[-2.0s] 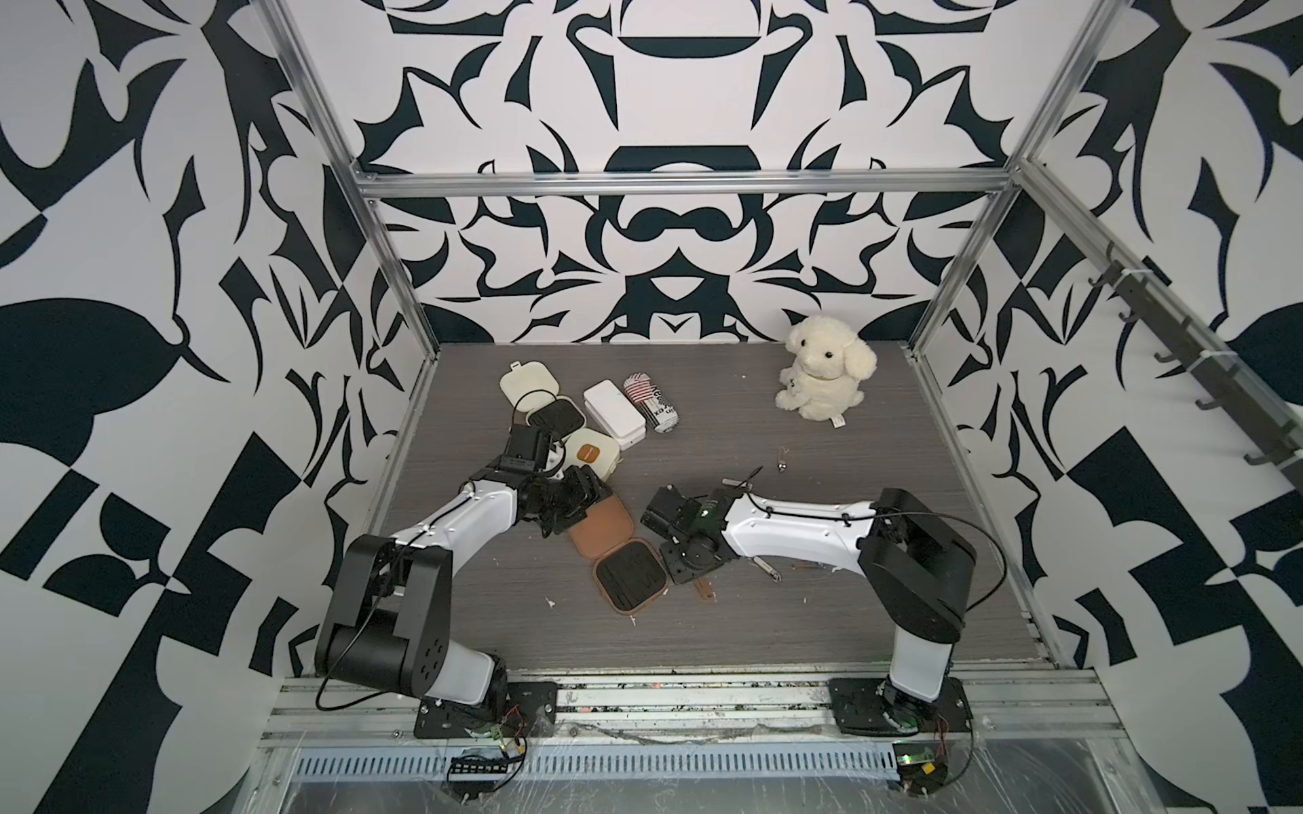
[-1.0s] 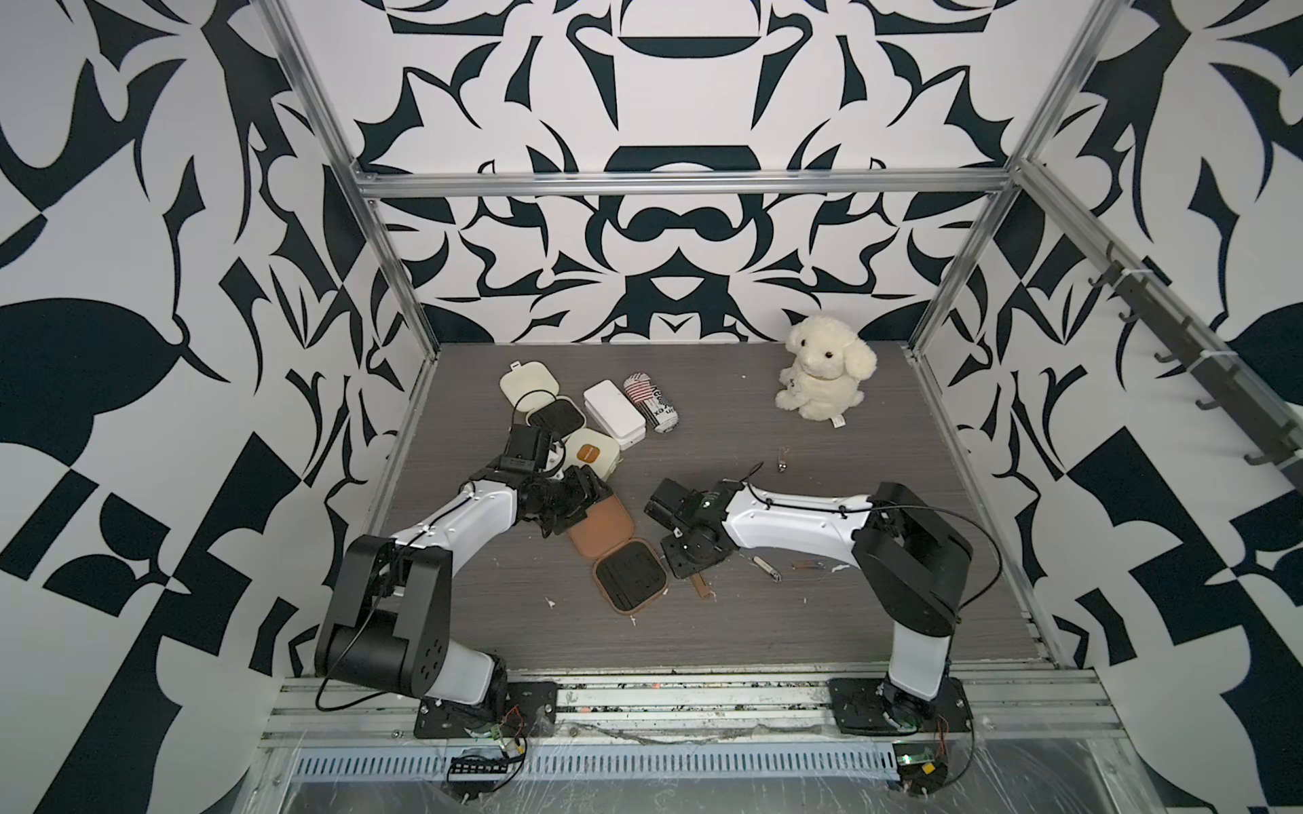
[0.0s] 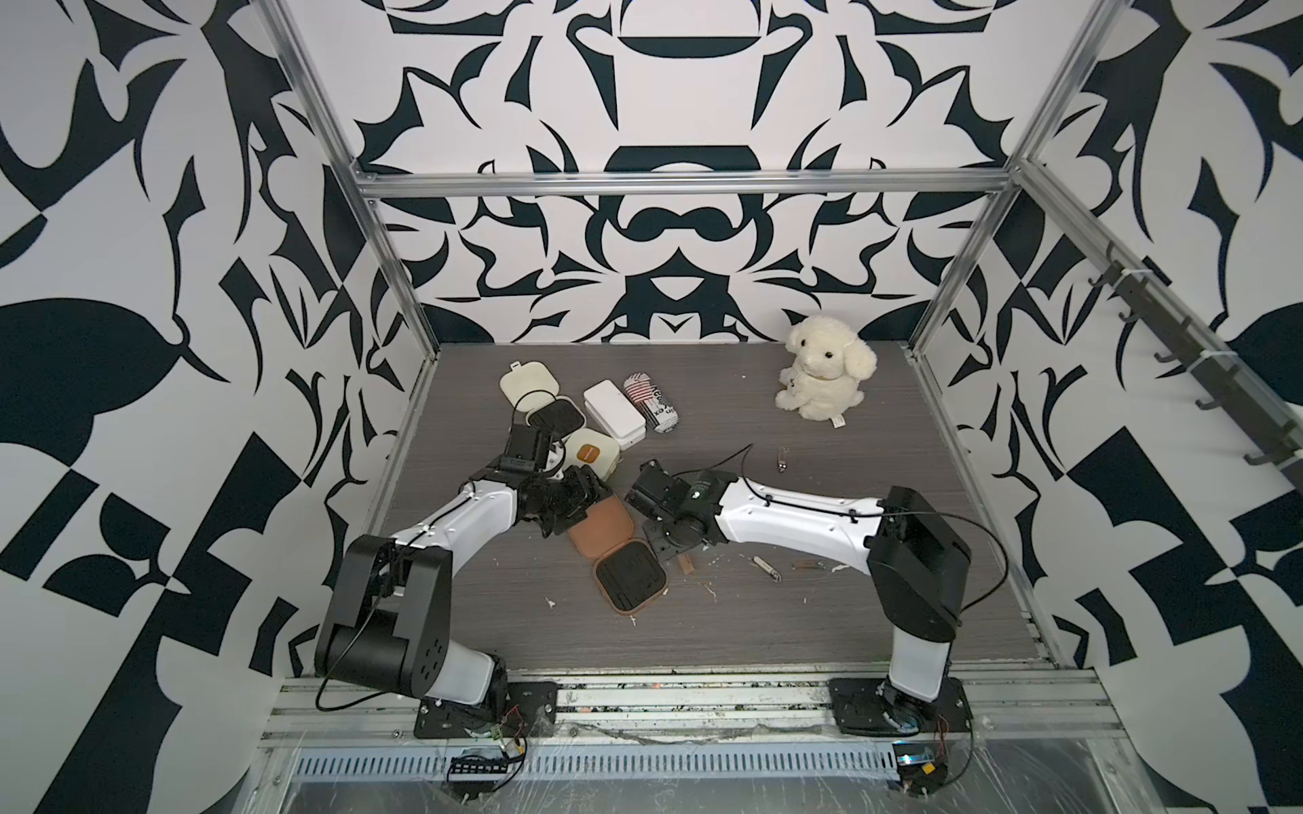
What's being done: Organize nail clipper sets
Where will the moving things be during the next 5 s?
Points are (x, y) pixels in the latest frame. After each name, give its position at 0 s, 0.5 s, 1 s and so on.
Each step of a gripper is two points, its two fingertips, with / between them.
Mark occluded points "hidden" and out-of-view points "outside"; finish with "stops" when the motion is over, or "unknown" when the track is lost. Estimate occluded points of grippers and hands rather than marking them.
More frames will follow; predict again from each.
brown manicure case: (615, 554) (615, 554) (615, 554) (615, 554) (615, 554) (622, 562) (630, 571) stops
large brown nail clipper: (682, 556) (633, 578) (627, 578) (630, 580) (634, 583) (640, 593) (646, 602) stops
robot's left gripper: (586, 514)/(611, 492) (585, 515)/(610, 493) (580, 515)/(605, 493) (580, 514)/(604, 490) (577, 513)/(601, 488) (574, 516)/(596, 491) (576, 516)/(598, 492) (588, 504)/(611, 477) (599, 522)/(622, 494) (610, 518)/(634, 494) (612, 529)/(638, 503)
robot's right gripper: (660, 537)/(668, 532) (606, 551)/(614, 544) (601, 550)/(609, 543) (609, 557)/(617, 551) (607, 559)/(615, 553) (608, 570)/(616, 563) (623, 585)/(631, 579) stops

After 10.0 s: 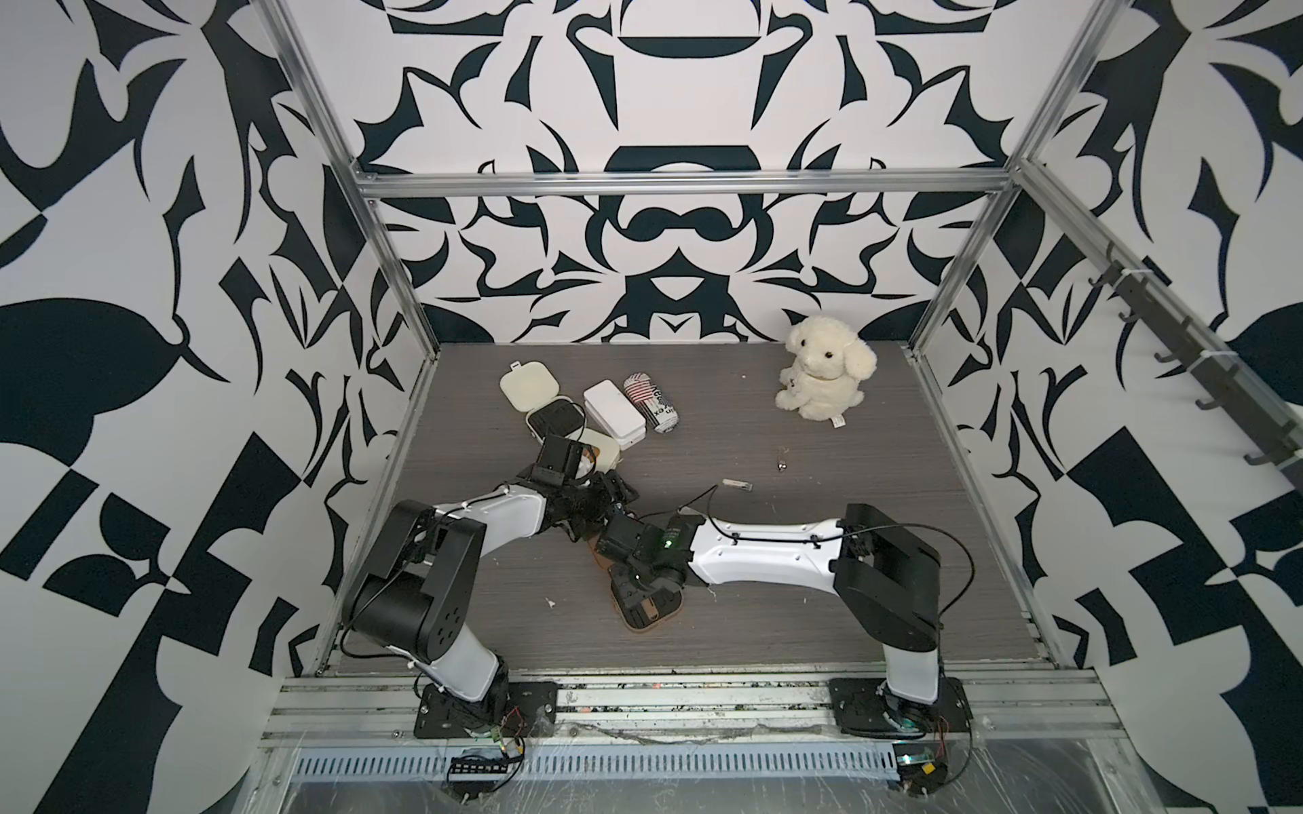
robot's left gripper: (611, 521)/(636, 496) (609, 521)/(634, 496) (608, 491)/(636, 464) (603, 493)/(631, 466) (604, 499)/(632, 471) (598, 500)/(625, 472) (595, 504)/(622, 475) stops
robot's right gripper: (626, 580)/(626, 580) (628, 579)/(630, 578) (674, 515)/(691, 509) (804, 539)/(824, 544) (788, 519)/(809, 524) (774, 475)/(794, 479) (771, 457)/(787, 460) (776, 457)/(781, 458) (771, 484)/(776, 484) (724, 559)/(729, 558) (716, 570)/(722, 569)

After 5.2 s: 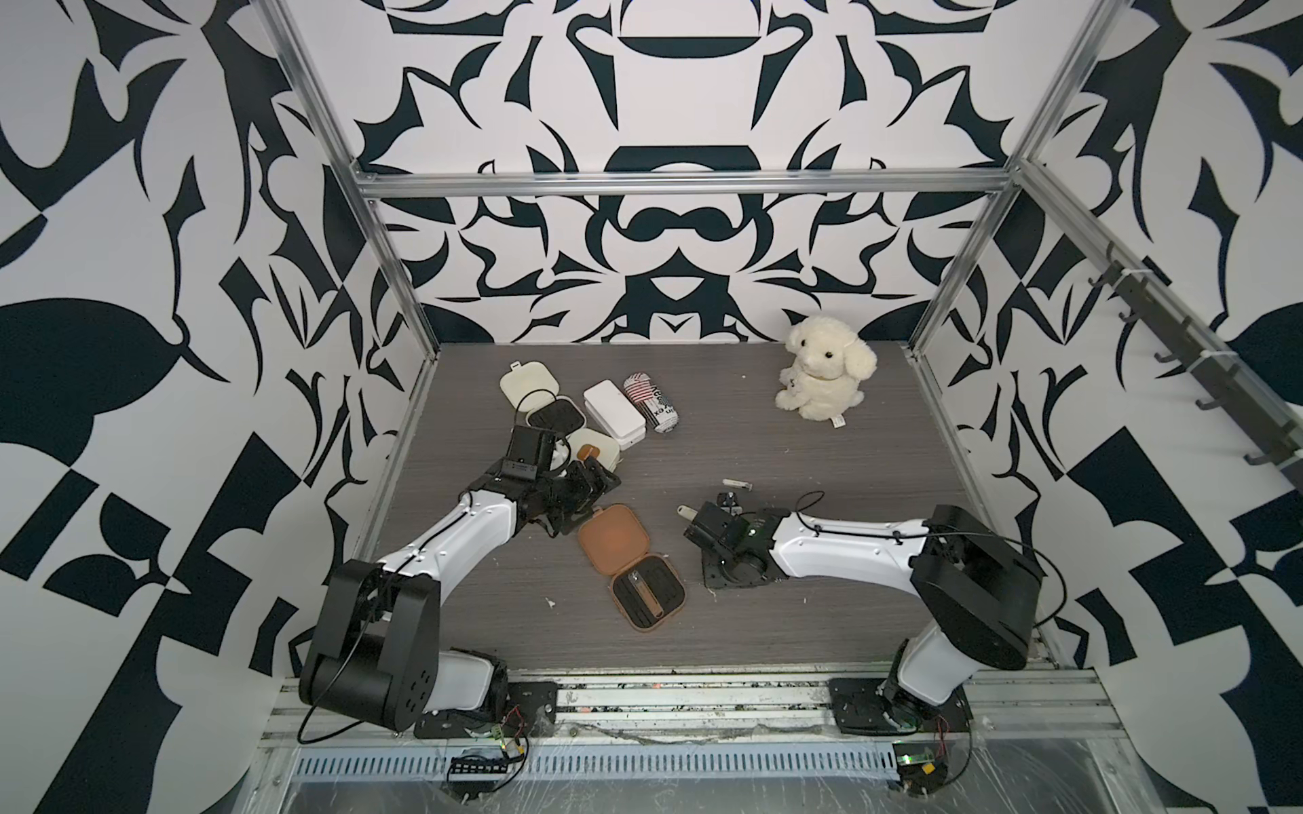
small metal nail clipper: hidden (719, 572) (717, 570) (717, 572) hidden hidden hidden (717, 556) (715, 552) (704, 543) (706, 541)
robot's right gripper: (713, 572)/(727, 570) (708, 561)/(723, 559) (684, 553)/(697, 550) (676, 566)/(688, 563) (692, 587)/(709, 584) (708, 571)/(728, 570) (709, 552)/(730, 550) (702, 548)/(730, 545) (697, 546)/(729, 543) (686, 538)/(721, 535) (682, 528)/(710, 523)

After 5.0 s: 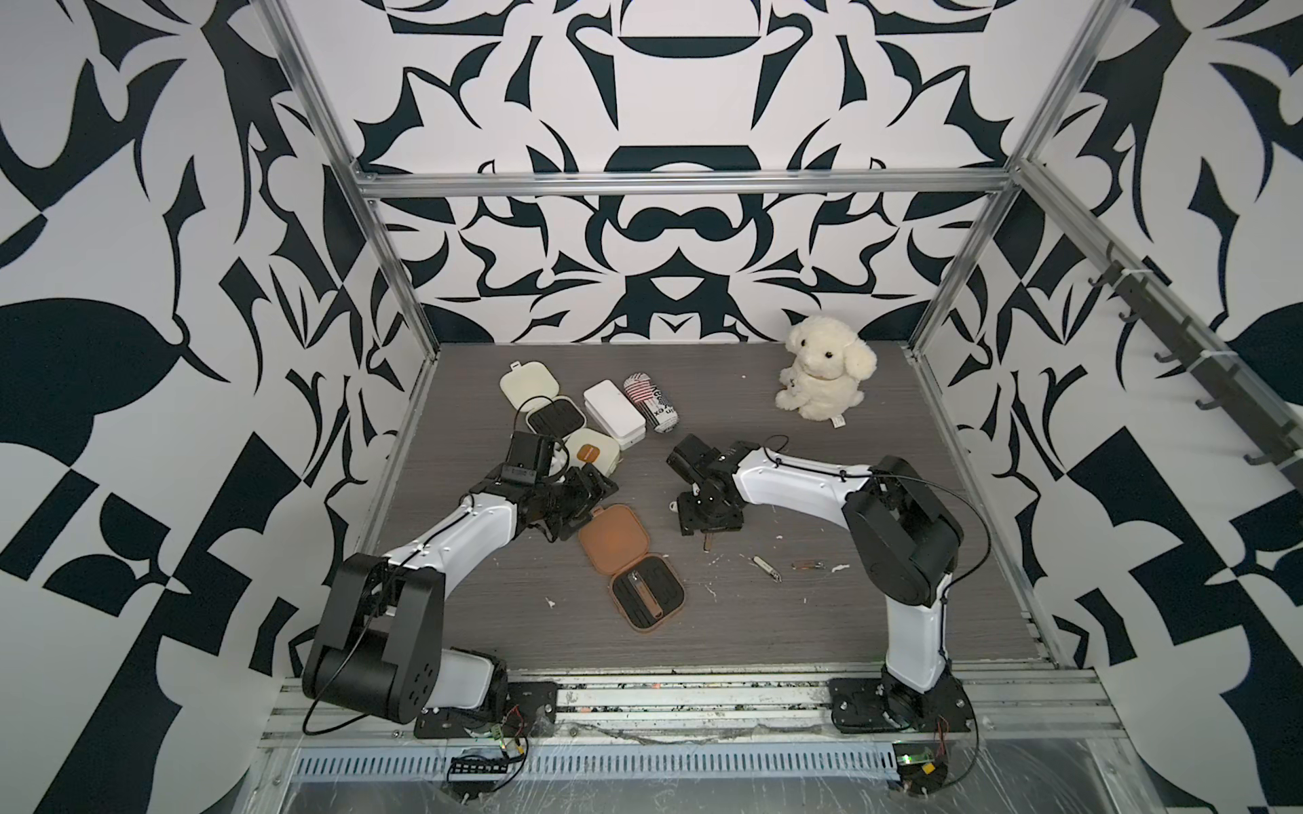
small metal nail clipper: (706, 541) (705, 541) (704, 541) (703, 541) (701, 542) (683, 557) (666, 578) (664, 586) (662, 595) stops
robot's right gripper: (682, 528)/(710, 523) (693, 530)/(705, 527) (694, 530)/(705, 527) (694, 529)/(703, 526) (694, 527)/(700, 526) (668, 537)/(673, 534) (649, 559)/(654, 555) (640, 573)/(645, 570) (643, 577)/(648, 573) stops

